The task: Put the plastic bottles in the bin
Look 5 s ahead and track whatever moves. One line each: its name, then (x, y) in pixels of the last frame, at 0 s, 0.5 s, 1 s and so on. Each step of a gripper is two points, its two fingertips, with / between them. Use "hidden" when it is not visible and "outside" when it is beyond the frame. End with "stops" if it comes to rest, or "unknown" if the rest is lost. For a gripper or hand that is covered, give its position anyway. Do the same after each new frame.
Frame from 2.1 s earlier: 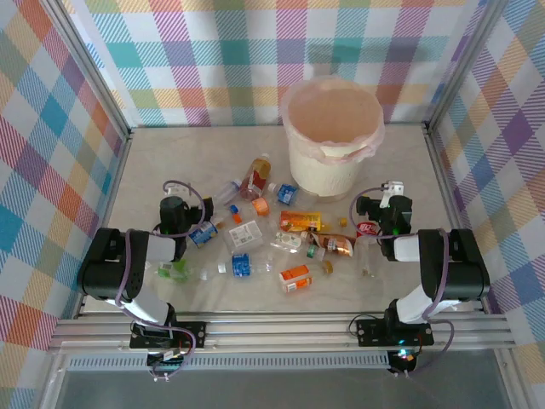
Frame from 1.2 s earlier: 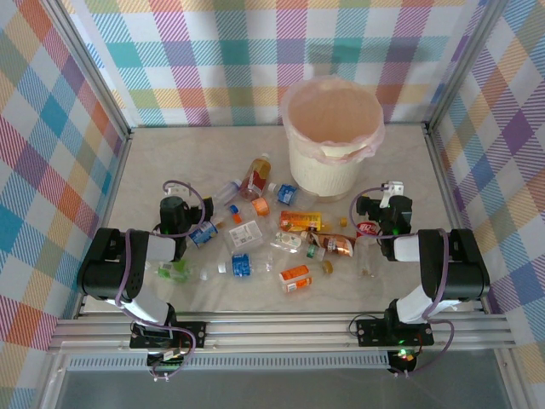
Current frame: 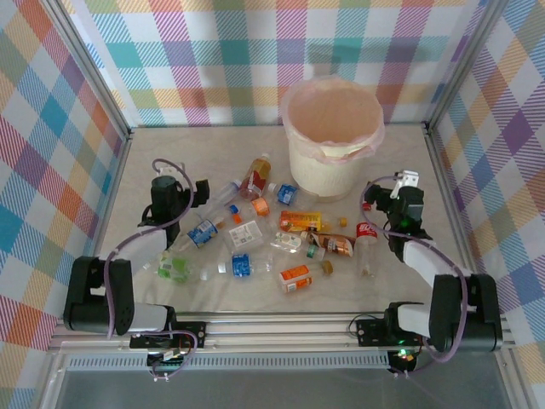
clear bottle with red label and red cap: (366, 240) (366, 240) (366, 240) (366, 240) (376, 221) (385, 201) (385, 175) (354, 121) (340, 70) (327, 65) (320, 86)
robot's left gripper: (170, 183)/(200, 181) (144, 201)/(174, 189) (133, 224)/(157, 206) (137, 227)/(161, 207) (139, 224)/(163, 204) (139, 225)/(163, 205) (142, 226)/(167, 207) (146, 224)/(170, 205) (148, 222)/(173, 203) stops
robot's right gripper: (375, 183)/(405, 188) (380, 206)/(409, 219) (366, 235)/(388, 248) (361, 246)/(381, 258) (365, 244)/(382, 257) (373, 238)/(384, 246) (371, 188)/(384, 194) (338, 136)/(352, 138) (324, 78)/(340, 79) (316, 82)/(331, 82) (316, 103)/(331, 102)

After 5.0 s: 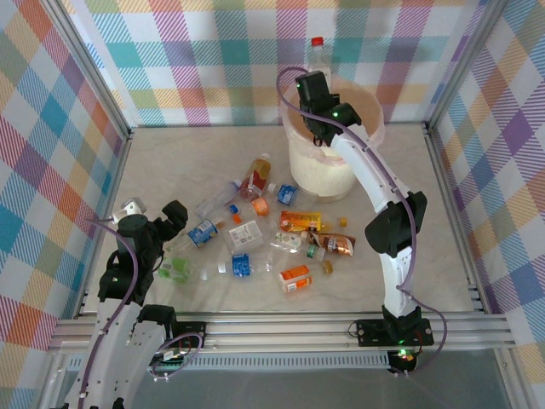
clear bottle with red label and red cap: (320, 86) (318, 99) (328, 130) (343, 143) hidden hidden hidden hidden hidden hidden hidden
clear bottle with dark green neck band: (156, 245) (156, 245) (156, 245) (156, 245) (156, 245) (156, 245) (156, 245) (155, 245) (154, 245) (152, 243) (149, 228)
robot's left gripper: (152, 223)/(176, 205) (152, 223)/(176, 205) (152, 225)/(177, 207) (152, 225)/(177, 207) (148, 228)/(174, 208) (145, 232)/(176, 217) (144, 224)/(177, 222) (148, 232)/(179, 230) (146, 236)/(172, 233) (140, 239)/(162, 233) (142, 230)/(158, 225)
robot's right gripper: (316, 103)/(331, 102) (314, 117)/(330, 115) (309, 116)/(337, 112) (300, 103)/(334, 98) (291, 107)/(325, 98) (311, 113)/(350, 106) (335, 150)/(374, 146) (335, 158)/(375, 154) (335, 158)/(374, 154) (335, 159)/(374, 156) (336, 164)/(375, 162)

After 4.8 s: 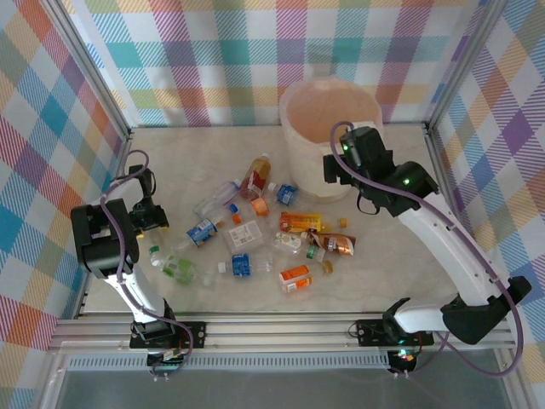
clear bottle with dark green neck band: (152, 240) (144, 210) (199, 169) (253, 128) (297, 95) hidden hidden hidden hidden hidden hidden
robot's left gripper: (143, 235)/(159, 230) (134, 203)/(150, 197) (172, 154)/(188, 148) (260, 82)/(276, 79) (295, 80)/(310, 79) (307, 91)/(321, 92) (308, 93)/(333, 96) (294, 73)/(323, 76) (251, 93)/(285, 93) (187, 169)/(219, 162) (165, 217)/(195, 206)
robot's right gripper: (334, 161)/(373, 158) (338, 163)/(377, 162) (334, 167)/(372, 164) (341, 173)/(378, 171) (347, 177)/(384, 177) (354, 183)/(391, 186) (356, 189)/(393, 196) (352, 203)/(387, 211) (336, 235)/(368, 244) (316, 263)/(346, 275) (299, 268)/(328, 283)

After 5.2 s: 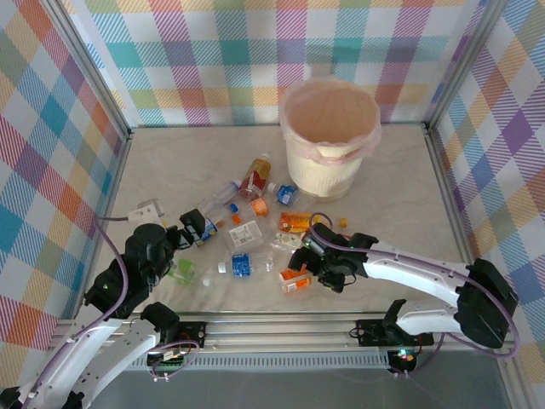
bottle with orange label and gold cap: (303, 275) (301, 276) (302, 276) (304, 279) (312, 274) (304, 237) (295, 159) (318, 92) hidden (324, 101) (326, 101)
robot's right gripper: (295, 269)/(323, 283) (289, 269)/(317, 283) (295, 266)/(318, 278) (302, 267)/(317, 275) (311, 260)/(327, 268) (300, 218)/(318, 220) (281, 127)/(303, 122) (316, 62)/(339, 59) (318, 71)/(338, 68) (318, 90)/(336, 88) (313, 91)/(345, 88)

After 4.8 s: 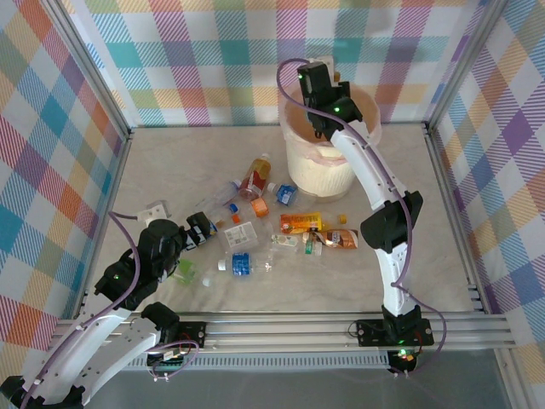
robot's left gripper: (171, 229)/(200, 216) (170, 229)/(199, 216) (170, 229)/(199, 216) (169, 229)/(199, 216) (164, 230)/(194, 217) (164, 232)/(194, 219) (162, 235)/(191, 222) (154, 249)/(183, 231) (161, 279)/(186, 256) (167, 278)/(190, 254) (175, 278)/(190, 261)
robot's right gripper: (317, 91)/(341, 88) (312, 88)/(344, 85) (296, 79)/(331, 72) (300, 83)/(334, 74) (305, 89)/(338, 81) (316, 101)/(350, 93) (334, 121)/(369, 113) (365, 152)/(405, 148) (358, 204)/(393, 205) (353, 215)/(387, 218) (349, 213)/(382, 216)

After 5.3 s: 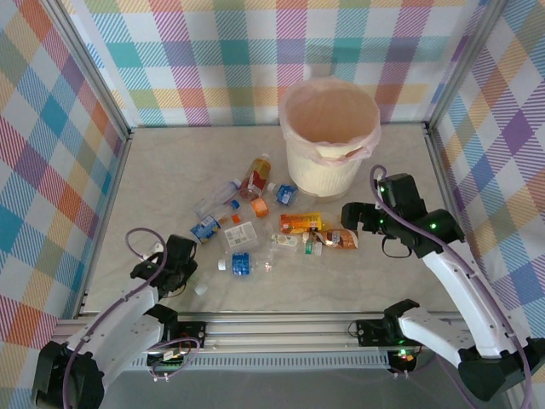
bottle with light green label and white cap: (183, 272) (180, 257) (193, 210) (255, 139) (298, 107) (309, 107) hidden hidden hidden hidden hidden
robot's left gripper: (177, 274)/(186, 264) (173, 260)/(182, 249) (179, 217)/(190, 208) (259, 130)/(272, 126) (303, 97)/(316, 95) (310, 104)/(322, 103) (309, 102)/(327, 99) (305, 98)/(331, 93) (296, 92)/(325, 87) (259, 93)/(292, 89) (159, 175)/(192, 161)
robot's right gripper: (347, 214)/(381, 217) (351, 219)/(385, 222) (355, 221)/(389, 227) (353, 222)/(386, 229) (352, 225)/(384, 234) (350, 222)/(382, 232) (349, 225)/(380, 234) (348, 224)/(378, 233) (334, 230)/(364, 235) (312, 239)/(342, 235) (267, 254)/(293, 236)

